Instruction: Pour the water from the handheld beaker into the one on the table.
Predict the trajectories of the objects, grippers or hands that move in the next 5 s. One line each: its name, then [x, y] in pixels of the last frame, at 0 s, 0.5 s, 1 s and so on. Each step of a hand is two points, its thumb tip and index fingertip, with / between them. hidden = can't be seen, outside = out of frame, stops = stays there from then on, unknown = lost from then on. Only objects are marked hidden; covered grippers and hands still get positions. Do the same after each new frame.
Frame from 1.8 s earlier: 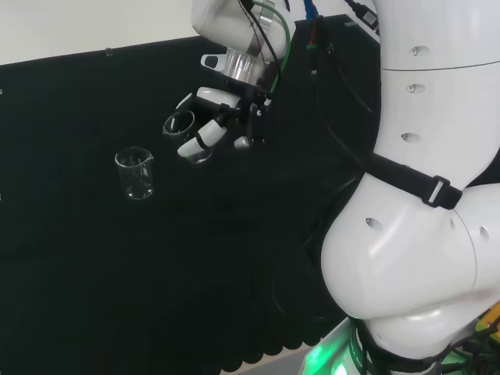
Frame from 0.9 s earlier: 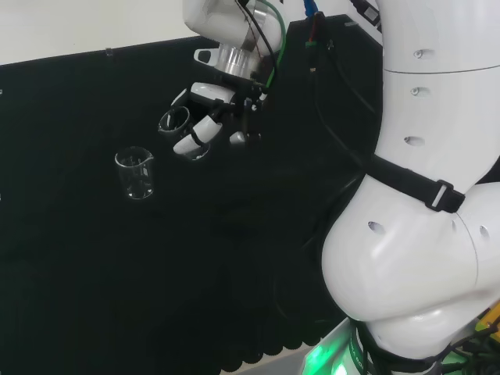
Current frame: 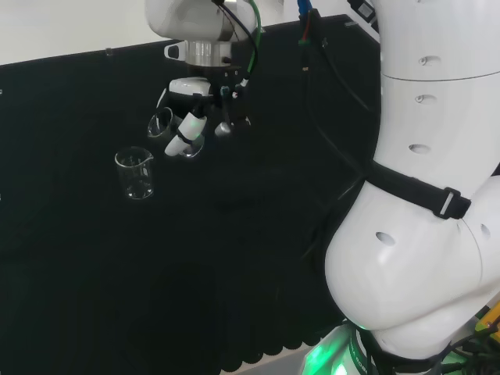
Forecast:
clear glass beaker: [177, 133] [173, 135] [170, 137] [168, 139] [166, 140] stops
black and white robot hand: [168, 153]/[159, 123] [166, 155]/[155, 126] [164, 158]/[153, 128] [163, 160]/[151, 130] [162, 162]/[148, 132] stops

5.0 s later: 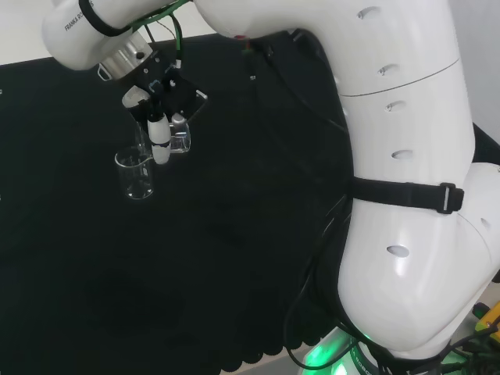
clear glass beaker: [163, 138] [162, 138] [161, 137] [159, 137] [157, 137] [155, 137] stops

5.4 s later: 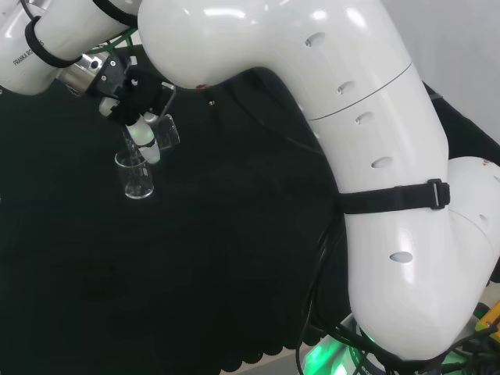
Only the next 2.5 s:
black and white robot hand: [155, 161]/[137, 135] [154, 160]/[136, 135] [154, 160]/[136, 135] [154, 161]/[136, 135] [153, 160]/[136, 134] [154, 153]/[136, 125]

